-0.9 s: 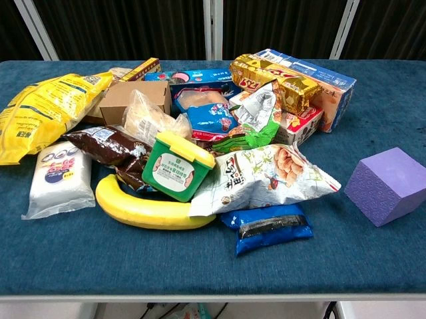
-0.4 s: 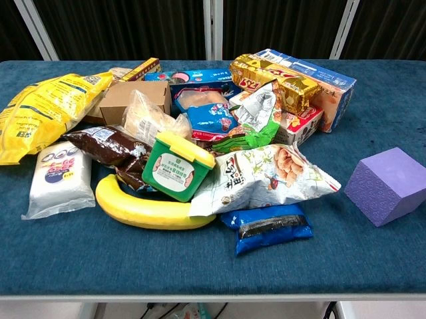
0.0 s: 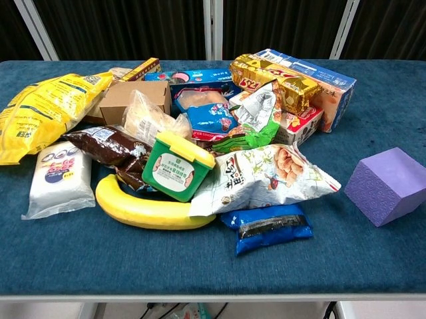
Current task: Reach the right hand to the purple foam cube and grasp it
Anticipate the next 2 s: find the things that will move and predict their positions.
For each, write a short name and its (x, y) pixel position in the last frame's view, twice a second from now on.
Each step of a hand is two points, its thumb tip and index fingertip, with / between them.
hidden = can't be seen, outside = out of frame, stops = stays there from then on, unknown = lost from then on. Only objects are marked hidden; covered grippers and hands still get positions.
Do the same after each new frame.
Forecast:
purple foam cube: (389, 186) (389, 186) (391, 186) (378, 84) (287, 62)
right robot hand: outside (404, 222)/(347, 138) (397, 219)/(358, 162) (371, 128)/(344, 60) (283, 105)/(261, 22)

